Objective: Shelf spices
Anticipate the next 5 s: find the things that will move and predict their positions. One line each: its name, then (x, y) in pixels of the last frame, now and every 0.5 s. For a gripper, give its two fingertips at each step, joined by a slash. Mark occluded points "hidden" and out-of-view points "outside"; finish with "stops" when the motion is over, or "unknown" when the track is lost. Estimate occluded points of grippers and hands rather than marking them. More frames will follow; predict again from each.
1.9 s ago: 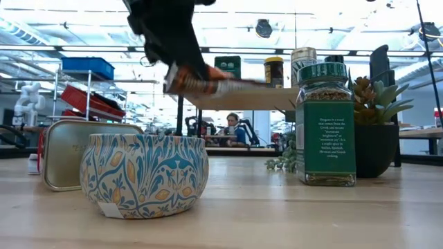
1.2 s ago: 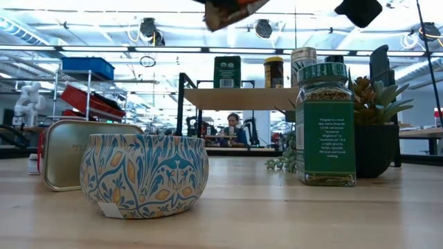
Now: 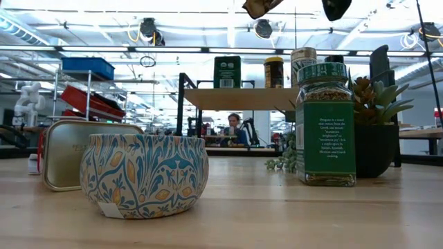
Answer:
orange seasoning packet: (276, 0) (276, 0) (285, 15) hidden hidden hidden hidden hidden hidden hidden hidden
robot's left gripper: outside outside outside outside outside (265, 36)/(284, 32) (261, 81)/(281, 74) (267, 113)/(291, 107) (274, 115)/(296, 102) (275, 126)/(296, 112) (278, 143)/(302, 137)
robot's right gripper: outside outside outside outside (345, 37)/(344, 37) (359, 72)/(345, 75) (369, 87)/(350, 86) (369, 107)/(346, 101) (387, 98)/(360, 94) (394, 96)/(365, 92) (395, 96)/(367, 93)

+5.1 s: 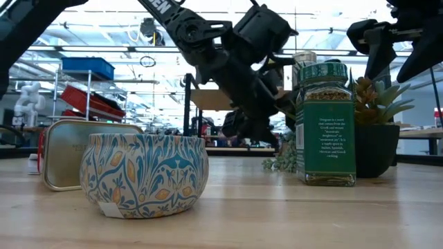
black succulent planter: (353, 131) (353, 131) (353, 131) (353, 131) (354, 131) (361, 131) stops
robot's left gripper: (277, 141)/(302, 135) (277, 154)/(304, 146) (279, 156)/(308, 146) (275, 155)/(305, 146) (278, 159)/(313, 149) (282, 161)/(318, 156) (269, 160)/(303, 160) (272, 152)/(304, 151) (276, 142)/(306, 143) (274, 145)/(303, 145) (278, 150)/(299, 151)

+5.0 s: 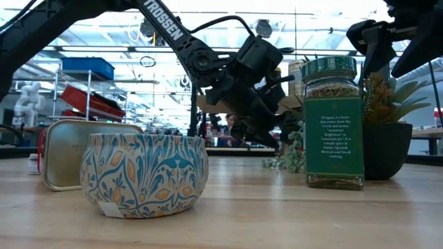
robot's left gripper: (278, 150)/(299, 151) (280, 159)/(301, 161) (282, 152)/(304, 153) (283, 151)/(304, 153) (292, 156)/(313, 157) (281, 135)/(300, 138) (275, 144)/(292, 151) (272, 147)/(287, 155) (271, 147)/(286, 156) (270, 123)/(286, 128) (262, 135)/(278, 138)
robot's right gripper: (390, 91)/(364, 90) (388, 96)/(365, 95) (382, 139)/(369, 137) (336, 128)/(341, 134) (314, 126)/(321, 131) (298, 129)/(308, 135) (278, 142)/(290, 146) (279, 156)/(285, 157) (281, 157)/(285, 159) (287, 125)/(292, 130) (295, 143)/(305, 151)

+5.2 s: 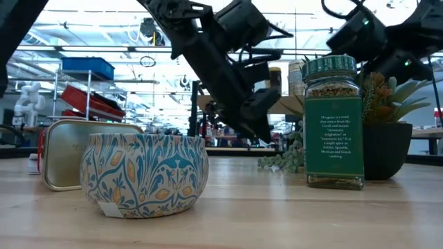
black succulent planter: (363, 131) (363, 131) (370, 130) (382, 129) (387, 129) stops
robot's left gripper: (253, 137)/(269, 142) (251, 151)/(267, 156) (254, 160)/(271, 165) (255, 160)/(272, 165) (265, 162)/(282, 164) (273, 157)/(290, 157) (279, 151)/(296, 150) (270, 152)/(287, 154) (262, 159)/(278, 163) (269, 153)/(286, 155) (261, 160)/(277, 164)
robot's right gripper: (293, 155)/(304, 162) (286, 174)/(297, 180) (295, 183)/(299, 186) (314, 176)/(314, 176) (315, 154)/(315, 155) (326, 160)/(330, 165) (322, 139)/(326, 149) (328, 142)/(333, 153) (319, 142)/(323, 156) (324, 180)/(329, 184) (363, 174)/(363, 176)

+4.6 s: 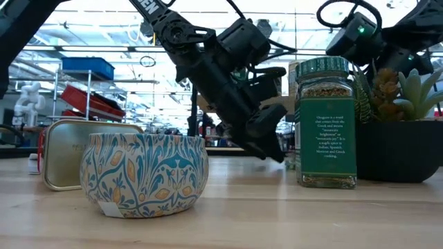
robot's right gripper: (329, 182)/(334, 185) (374, 173)/(373, 175) (429, 163)/(419, 168) (394, 139)/(406, 148) (398, 188)/(408, 184) (402, 187)/(409, 180) (416, 176)/(417, 175) (392, 142)/(393, 142) (348, 85)/(349, 86) (331, 53)/(333, 53) (341, 76)/(343, 75)

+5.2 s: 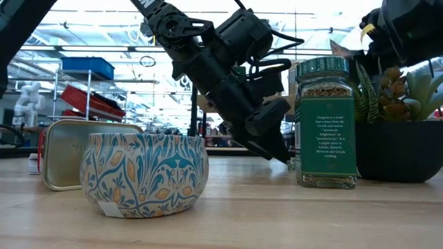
robot's left gripper: (271, 157)/(287, 161) (275, 154)/(292, 157) (276, 154)/(292, 156) (276, 154)/(292, 156) (275, 154)/(292, 156) (271, 157)/(287, 161) (274, 146)/(290, 148) (284, 139)/(301, 138) (285, 140)/(302, 138) stops
robot's right gripper: (342, 81)/(344, 80) (345, 86)/(346, 85) (343, 87)/(347, 84) (340, 88)/(349, 83) (332, 69)/(342, 63) (322, 14)/(329, 13) (341, 35)/(343, 37) (368, 65)/(365, 65) (360, 90)/(357, 87) (358, 90)/(355, 89) (349, 83)/(347, 81)

